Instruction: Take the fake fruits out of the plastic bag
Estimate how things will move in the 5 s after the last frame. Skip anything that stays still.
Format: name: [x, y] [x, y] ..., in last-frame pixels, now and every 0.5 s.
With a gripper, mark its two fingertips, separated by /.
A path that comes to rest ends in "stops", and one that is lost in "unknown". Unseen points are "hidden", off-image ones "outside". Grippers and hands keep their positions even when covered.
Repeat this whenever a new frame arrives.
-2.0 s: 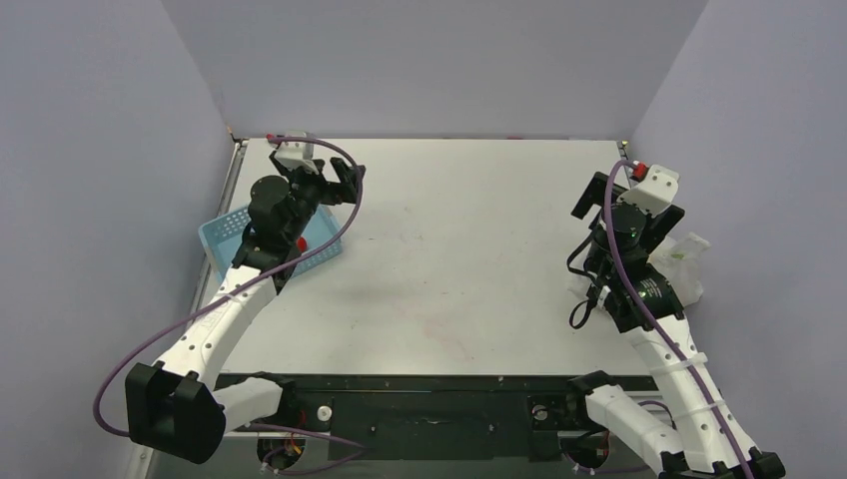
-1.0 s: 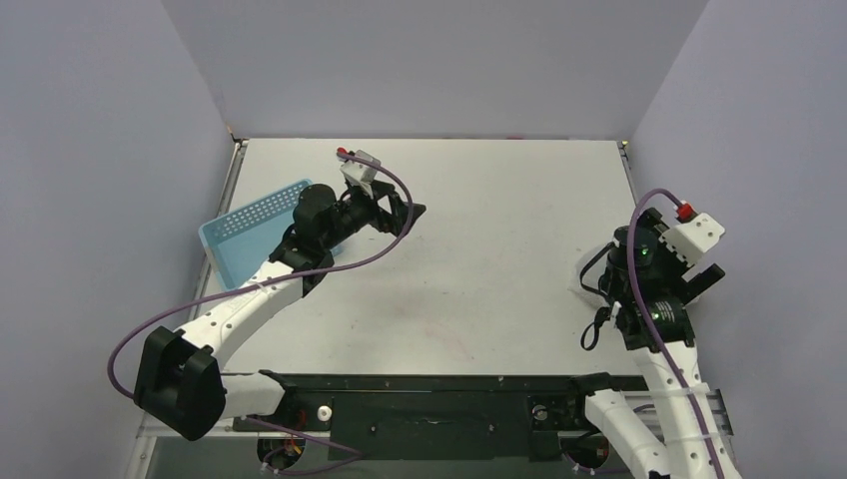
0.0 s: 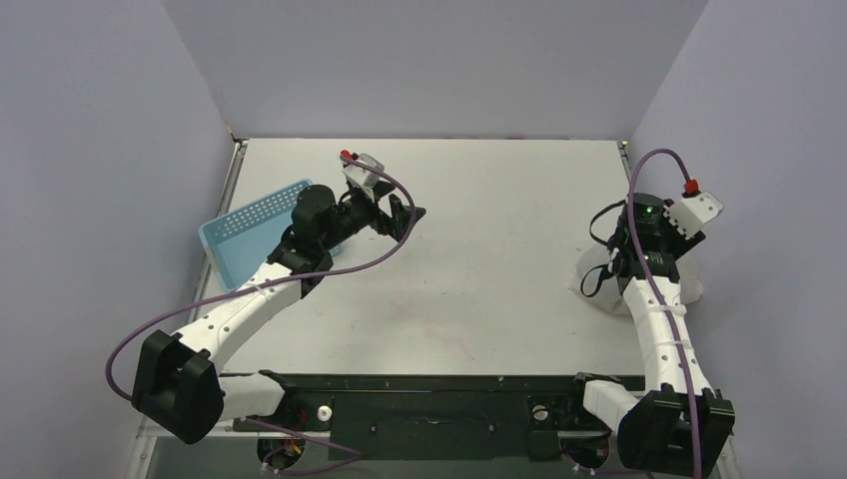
white plastic bag with lemon print: [641, 277] [616, 266] [575, 250] [500, 255] [463, 264] [447, 273] [443, 275] [443, 269] [518, 250] [536, 263] [524, 270]
robot's left gripper: [395, 186]/[425, 209] [398, 188]/[429, 214] [397, 191]/[425, 213] [398, 192]/[426, 215] [398, 191]/[425, 215] [414, 207]/[438, 236] [422, 222]/[439, 252] [423, 219]/[443, 253] [463, 221]/[488, 248] [503, 215]/[531, 236] [487, 249]/[513, 264]
robot's right gripper: [667, 235]/[680, 248] [657, 232]/[659, 234] [565, 216]/[568, 217] [479, 235]/[482, 234] [451, 234]/[453, 234] [454, 239]/[469, 237] [455, 271]/[484, 266] [459, 258]/[471, 257] [530, 235]/[533, 235] [537, 243]/[539, 244] [513, 253]/[515, 253]

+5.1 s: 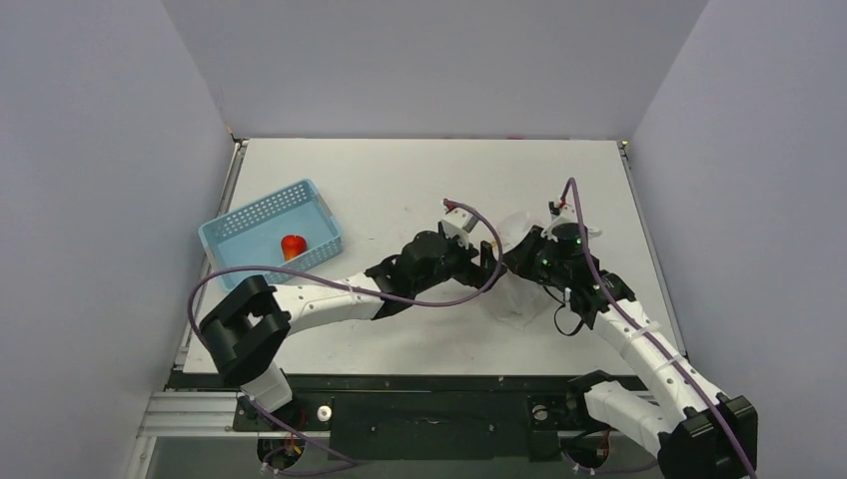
white plastic bag with lemon print: [520, 273] [510, 275] [504, 277] [502, 280] [499, 282] [499, 275] [501, 264] stops
robot's left gripper: [479, 252]/[507, 268] [480, 241]/[506, 256] [472, 233]/[496, 244] [493, 229]/[516, 237] [504, 237]/[506, 238] [502, 234]/[503, 234] [458, 198]/[460, 198] [457, 199]/[459, 199] [438, 201]/[455, 197] [445, 222]/[461, 217] [404, 226]/[420, 220]
robot's right gripper: [502, 257]/[504, 258] [492, 254]/[510, 258] [511, 243]/[524, 246] [497, 261]/[513, 264] [496, 258]/[507, 259] [502, 260]/[505, 260] [527, 287]/[529, 288] [532, 294]/[534, 294] [522, 287]/[539, 291] [485, 263]/[519, 256] [478, 269]/[493, 260]

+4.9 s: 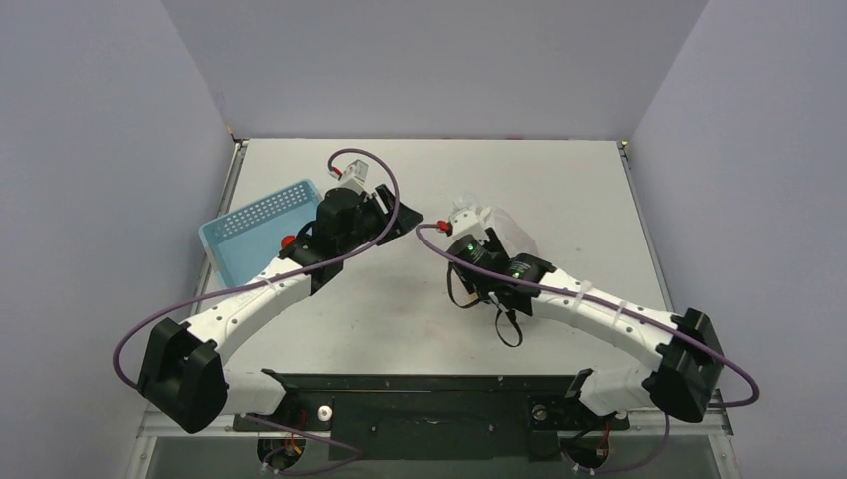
white plastic bag with lemon print: [499, 265] [500, 262] [502, 265] [503, 265] [504, 262] [504, 249] [500, 243] stops
robot's left gripper: [407, 223]/[422, 217] [419, 227]/[431, 218] [480, 223]/[492, 211] [474, 224]/[491, 211] [486, 207]/[487, 206] [463, 181]/[464, 180] [456, 193]/[467, 183] [420, 190]/[441, 189] [405, 244]/[427, 244] [430, 231]/[437, 230] [436, 224]/[437, 224]
robot's right gripper: [475, 271]/[494, 260] [498, 258]/[500, 257] [500, 264]/[502, 263] [501, 260]/[504, 259] [503, 265]/[505, 264] [517, 280]/[519, 280] [515, 293]/[517, 293] [512, 288]/[514, 287] [509, 289]/[511, 289] [501, 292]/[516, 290] [525, 257]/[556, 265]

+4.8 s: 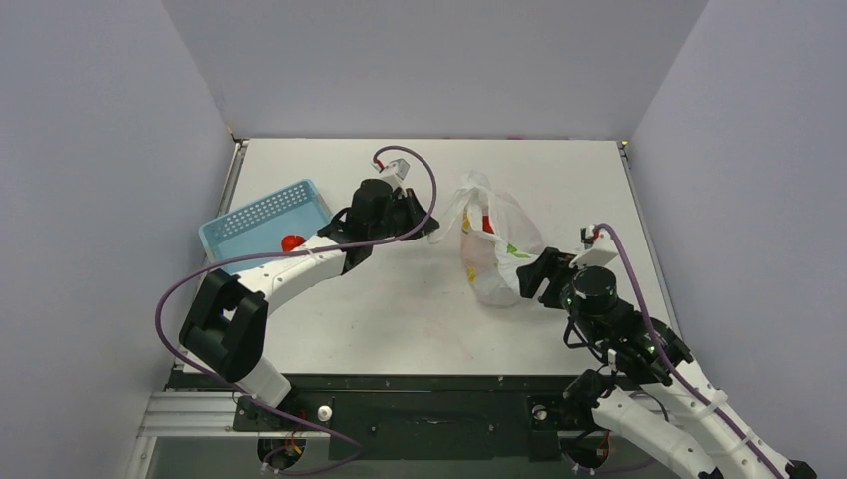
white plastic bag with lemon print: [500, 243] [500, 243] [500, 243] [510, 247] [510, 236] [510, 233] [484, 243] [479, 243] [479, 243] [482, 237] [484, 222]
robot's left gripper: [437, 224]/[438, 224] [438, 218]/[440, 217] [443, 220]/[445, 220] [438, 180]/[440, 180] [422, 108]/[424, 109] [425, 107]/[428, 107] [409, 141]/[429, 147] [380, 220]/[396, 218] [438, 268]/[458, 263] [468, 253]/[480, 251] [462, 212]/[464, 212]
robot's right gripper: [520, 269]/[549, 273] [538, 249]/[568, 264] [534, 256]/[548, 266] [546, 231]/[548, 231] [591, 205]/[594, 206] [593, 211]/[596, 211] [518, 280]/[521, 279] [500, 285]/[502, 284] [491, 284]/[493, 283] stops

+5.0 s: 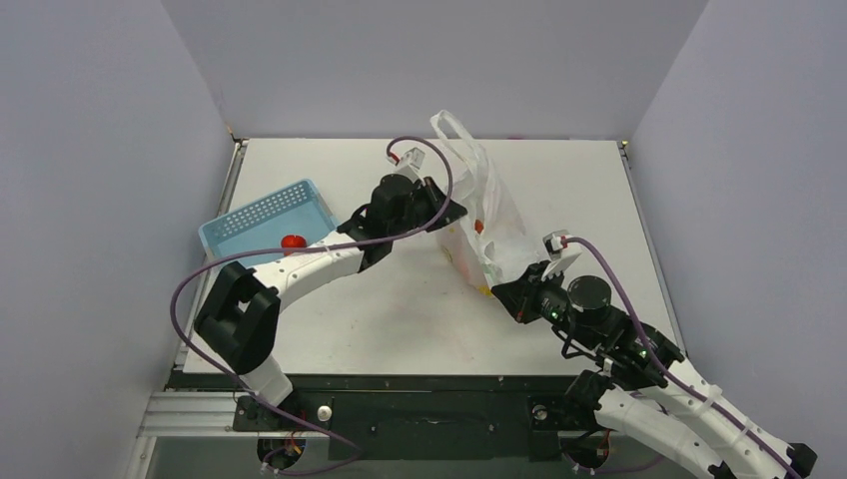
white plastic bag with lemon print: [484, 220] [476, 222] [471, 234] [471, 234] [470, 235] [480, 230] [496, 206] [467, 224] [464, 225] stops
fake orange: hidden [462, 247] [454, 245] [454, 245] hidden [467, 249] hidden [447, 230] [448, 231] hidden [449, 232]
red-orange fake fruit: [479, 228] [466, 233] hidden hidden hidden [471, 234] hidden [472, 216] hidden hidden [462, 218]
robot's left gripper: [464, 210]/[465, 209] [453, 231]/[455, 231] [438, 242]/[439, 241] [439, 241]/[440, 241] [443, 244]/[444, 244] [440, 233]/[441, 232] [428, 185]/[429, 184] [425, 216]/[426, 215] [422, 220]/[423, 220] [422, 220]/[423, 220] [424, 203]/[425, 202]
robot's right gripper: [491, 289]/[493, 288] [468, 315]/[470, 314] [499, 294]/[522, 288] [467, 230]/[504, 230] [449, 237]/[482, 236] [501, 222]/[503, 223] [550, 185]/[553, 186] [491, 244]/[525, 246] [441, 221]/[475, 206] [418, 235]/[429, 225] [435, 272]/[437, 270]

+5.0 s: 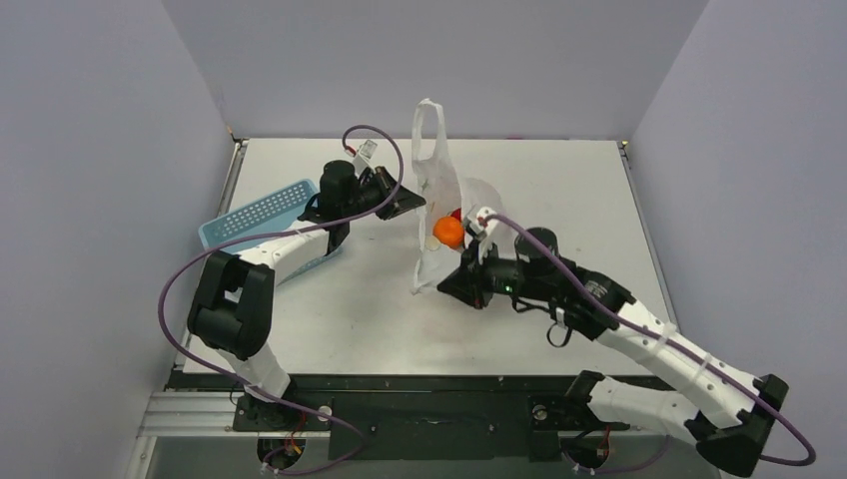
white plastic bag with lemon print: [459, 222] [474, 238] [470, 235] [470, 235] [469, 239] [465, 250] [467, 265] [462, 273] [461, 271] [463, 275] [467, 267]
robot's left gripper: [424, 201]/[425, 200] [424, 197]/[425, 196] [417, 216]/[425, 210] [440, 266]/[453, 265] [448, 276]/[450, 275] [450, 288]/[451, 288] [444, 301]/[445, 301] [427, 326]/[434, 325] [411, 296]/[422, 296] [452, 271]/[463, 272] [473, 253]/[479, 253]
robot's right gripper: [437, 286]/[438, 284] [480, 332]/[483, 331] [484, 321]/[486, 321] [473, 319]/[476, 319] [475, 320]/[480, 319] [480, 268]/[516, 269] [517, 266]/[527, 267] [505, 281]/[509, 282] stops

